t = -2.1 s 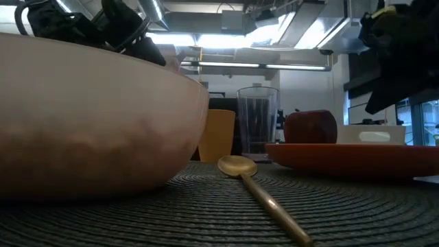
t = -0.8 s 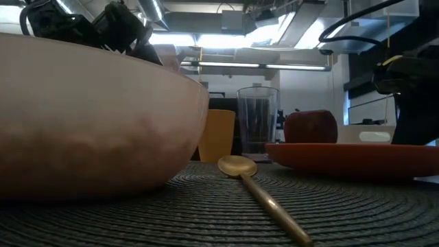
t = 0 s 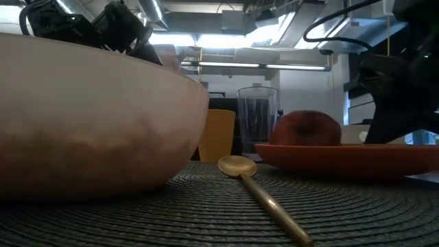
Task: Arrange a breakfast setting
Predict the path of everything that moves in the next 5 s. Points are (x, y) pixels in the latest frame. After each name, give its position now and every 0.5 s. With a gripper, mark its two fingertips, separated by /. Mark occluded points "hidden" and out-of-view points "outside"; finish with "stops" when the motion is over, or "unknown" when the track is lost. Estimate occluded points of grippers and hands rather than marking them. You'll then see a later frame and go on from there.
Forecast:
orange plate: (350, 160) (332, 156) (310, 156) (306, 157) stops
red apple: (306, 136) (289, 134) (270, 137) (267, 139) (266, 139) (266, 139) (266, 139) (266, 139) (263, 140) (263, 136) (264, 135)
robot's left gripper: (174, 138)/(162, 128) (174, 138)/(162, 128) (174, 138)/(162, 129) (174, 138)/(161, 129) (180, 121)/(156, 103) (182, 109)/(162, 82) (188, 66)/(179, 35) stops
robot's right gripper: (365, 146)/(366, 147) (353, 150)/(353, 150) (334, 150)/(336, 151) (335, 144)/(342, 148) (290, 68)/(292, 72) (271, 81)/(265, 77) (285, 132)/(272, 112) (275, 130)/(265, 113) (267, 133)/(260, 121) (263, 125)/(259, 120) (261, 107)/(260, 105)

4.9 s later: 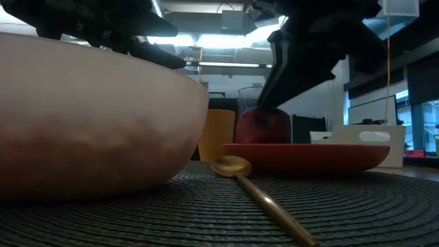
orange plate: (306, 158) (306, 158) (306, 158) (303, 152) (299, 146) (298, 146) (304, 156) stops
red apple: (263, 133) (264, 139) (264, 139) (258, 139) (251, 138) (249, 138) (259, 132) (266, 124) (263, 120) (264, 122) (268, 134)
robot's right gripper: (263, 110)/(261, 107) (258, 96)/(257, 95) (270, 116)/(261, 105) (262, 135)/(256, 122) (250, 136)/(248, 131) (250, 135)/(250, 131) (264, 121)/(264, 119) (263, 96)/(264, 97) (260, 94)/(261, 99) (259, 98)/(260, 102) (266, 110)/(267, 114)

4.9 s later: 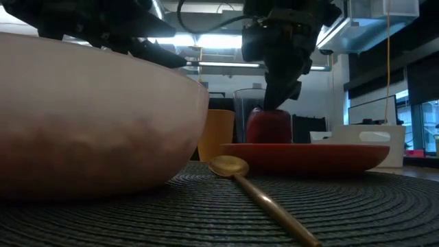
robot's left gripper: (188, 67)/(177, 38) (188, 67)/(178, 39) (188, 67)/(178, 39) (183, 31)/outside (174, 10)/outside (137, 2)/outside (137, 52)/(129, 16) (135, 73)/(133, 42) (133, 89)/(132, 59) stops
robot's right gripper: (267, 109)/(267, 112) (264, 111)/(264, 115) (261, 110)/(263, 113) (251, 10)/(252, 13) outside outside (356, 2)/(356, 6) (349, 37)/(349, 41) (355, 55)/(351, 59) (353, 64)/(350, 64) (353, 64)/(350, 64)

